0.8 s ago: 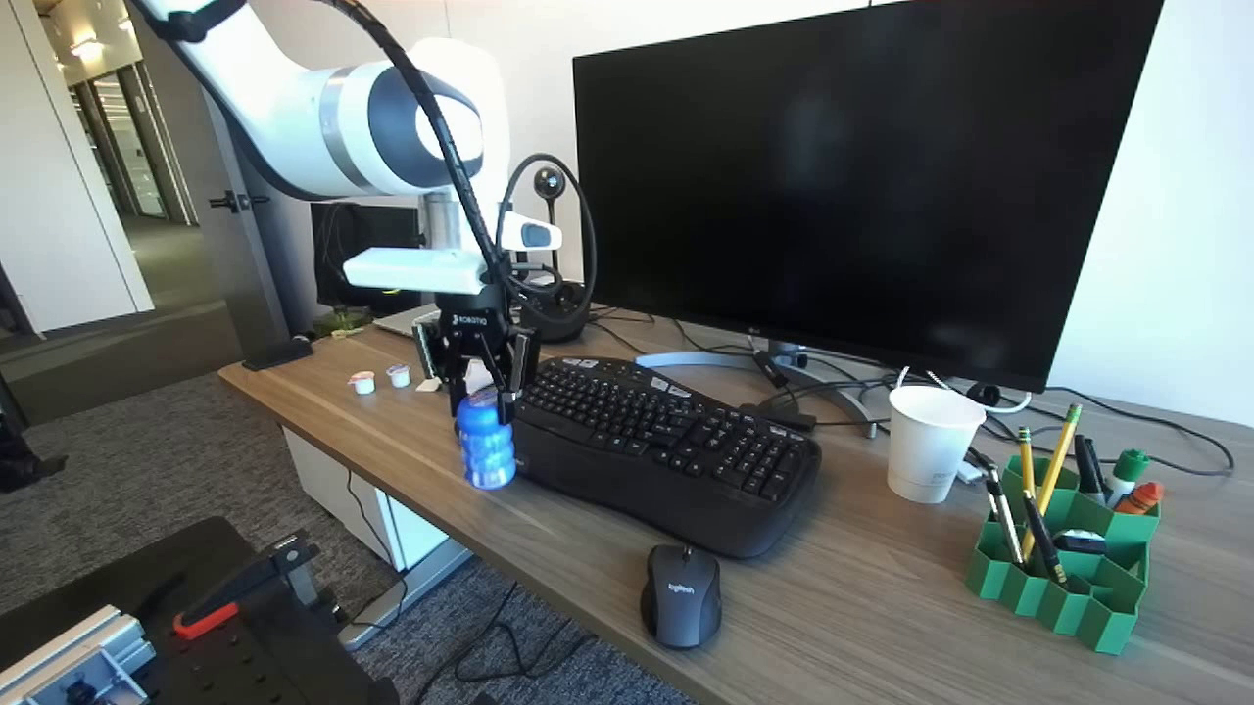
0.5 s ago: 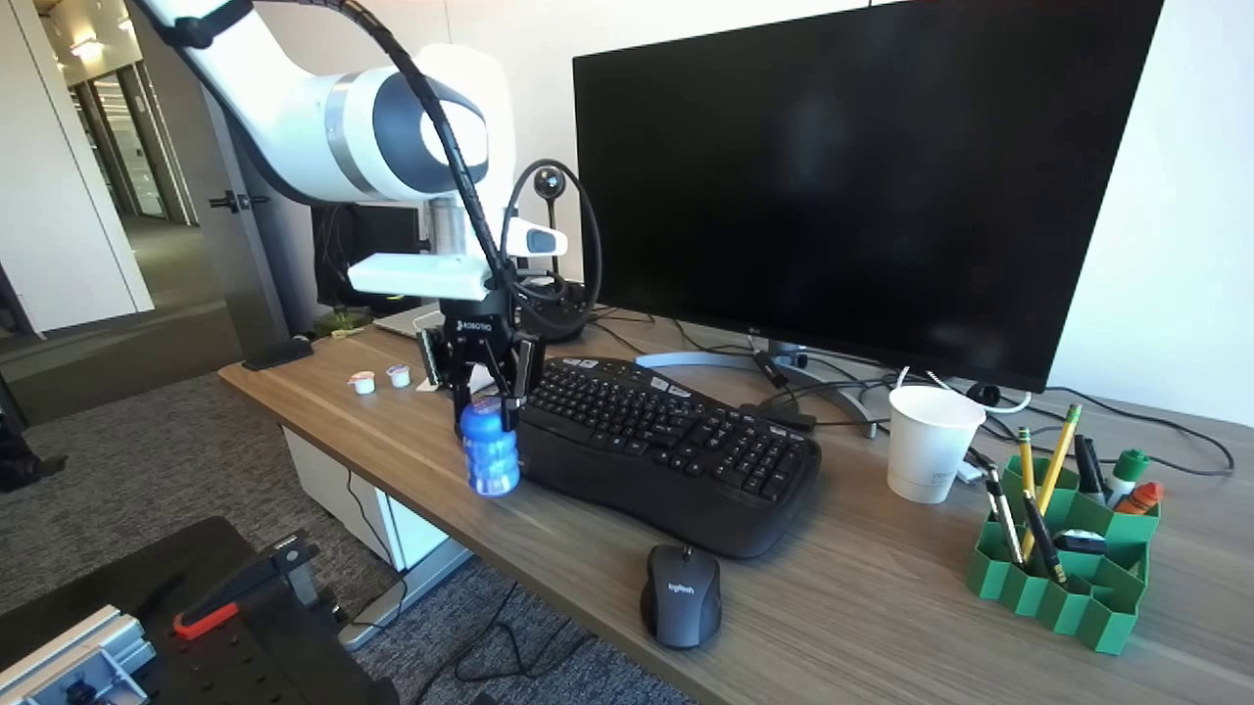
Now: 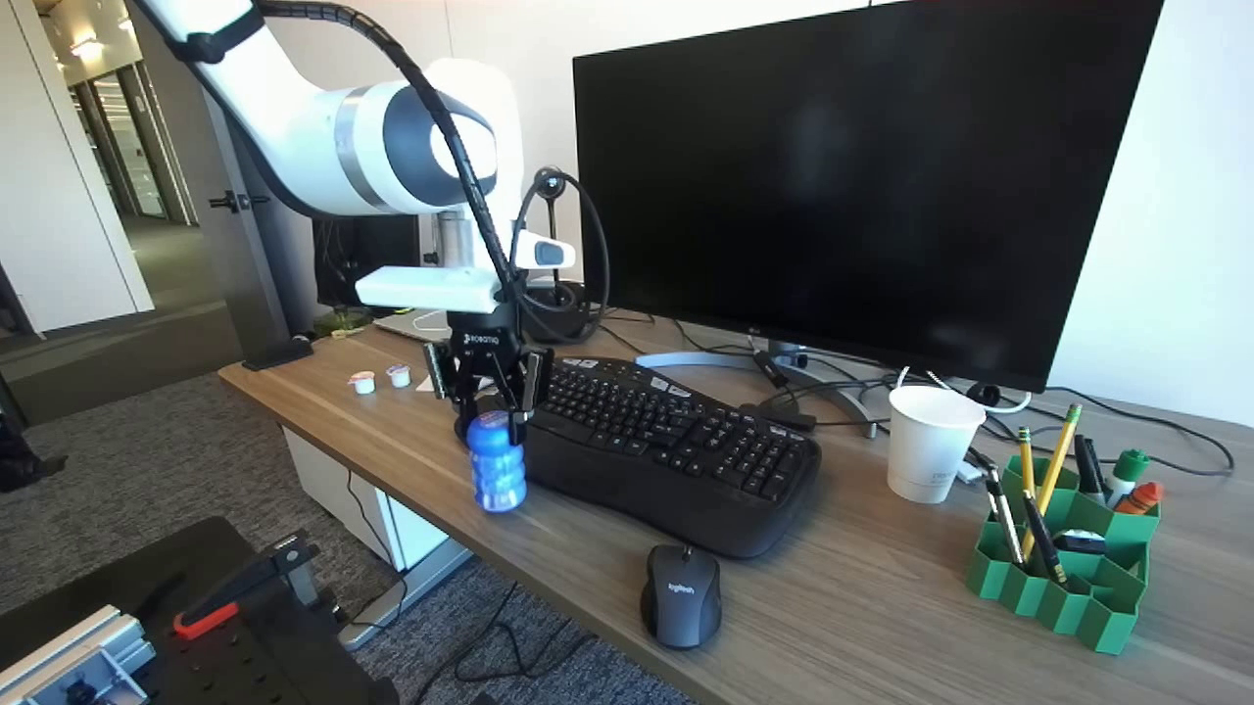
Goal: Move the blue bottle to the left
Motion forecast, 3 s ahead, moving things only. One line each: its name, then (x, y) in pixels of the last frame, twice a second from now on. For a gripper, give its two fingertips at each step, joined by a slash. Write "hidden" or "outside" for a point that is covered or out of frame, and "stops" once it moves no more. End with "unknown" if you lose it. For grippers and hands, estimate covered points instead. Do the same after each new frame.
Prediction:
gripper: (517, 441)/(475, 434) (531, 449)/(487, 445) (545, 445)/(487, 441) (558, 435)/(489, 431) (595, 405)/(526, 396) (632, 359)/(557, 348) (681, 343)/(594, 331)

